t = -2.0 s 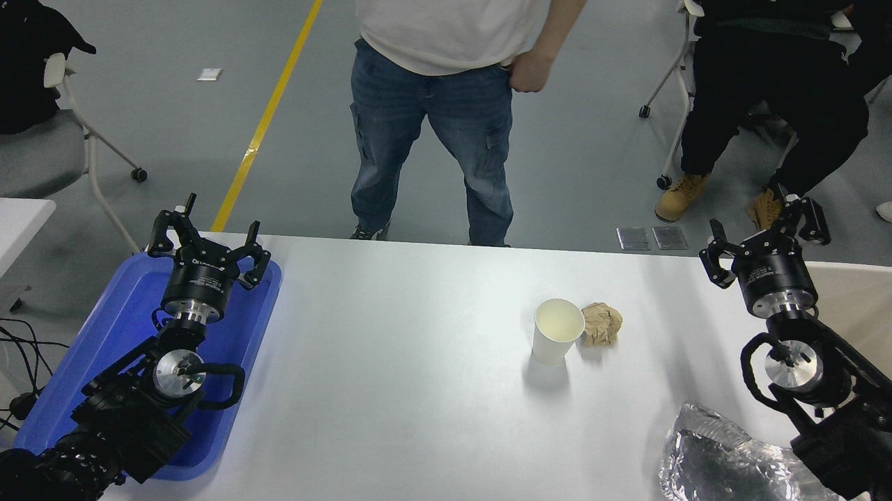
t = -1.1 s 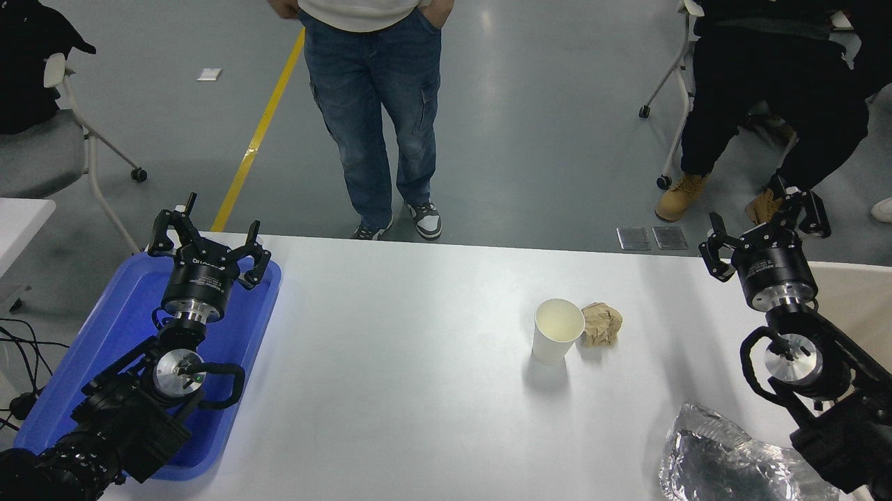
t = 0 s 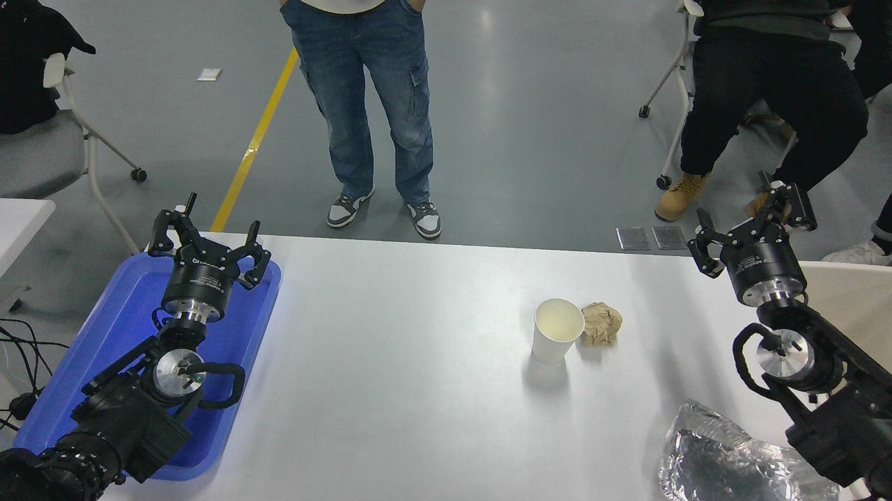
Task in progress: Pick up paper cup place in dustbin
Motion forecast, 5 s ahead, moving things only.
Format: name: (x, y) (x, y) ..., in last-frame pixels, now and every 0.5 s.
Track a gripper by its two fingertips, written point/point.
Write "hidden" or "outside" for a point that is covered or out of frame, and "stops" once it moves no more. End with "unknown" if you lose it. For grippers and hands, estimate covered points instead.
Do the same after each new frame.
robot's right gripper: (756, 173)/(700, 208) (744, 147)/(711, 196) (695, 182)/(719, 223) (658, 237)/(704, 265) (605, 258)/(662, 273) (560, 301)/(614, 307) (571, 313)/(625, 322) (571, 319)/(615, 329) (576, 326)/(608, 334) (582, 339)/(582, 339) (577, 332)/(577, 332)

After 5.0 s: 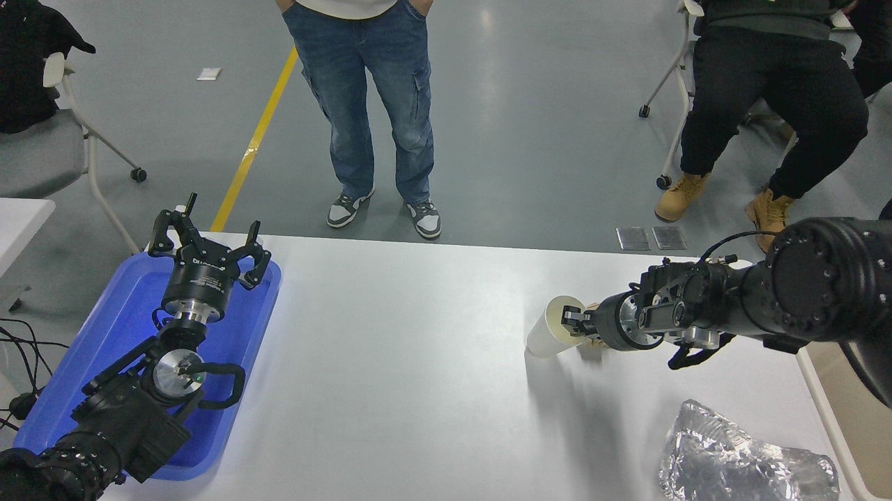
white paper cup: (556, 327) (592, 251) (651, 158) (721, 131) (825, 145) hidden hidden (889, 370) (887, 372) hidden hidden
robot's right gripper: (577, 332)/(577, 332) (612, 261)/(612, 261) (680, 166)/(680, 166) (731, 137)/(731, 137) (873, 143)/(873, 143) outside outside outside outside outside (886, 244)/outside

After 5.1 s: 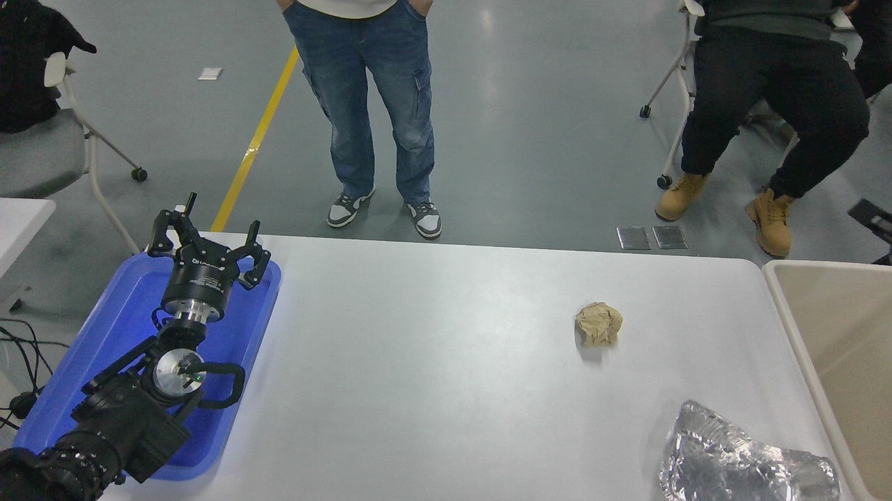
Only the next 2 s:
robot's right gripper: (871, 213)/outside (766, 136)/(828, 156) (669, 186)/(732, 198) (649, 259)/(718, 264) (640, 291)/(712, 291)

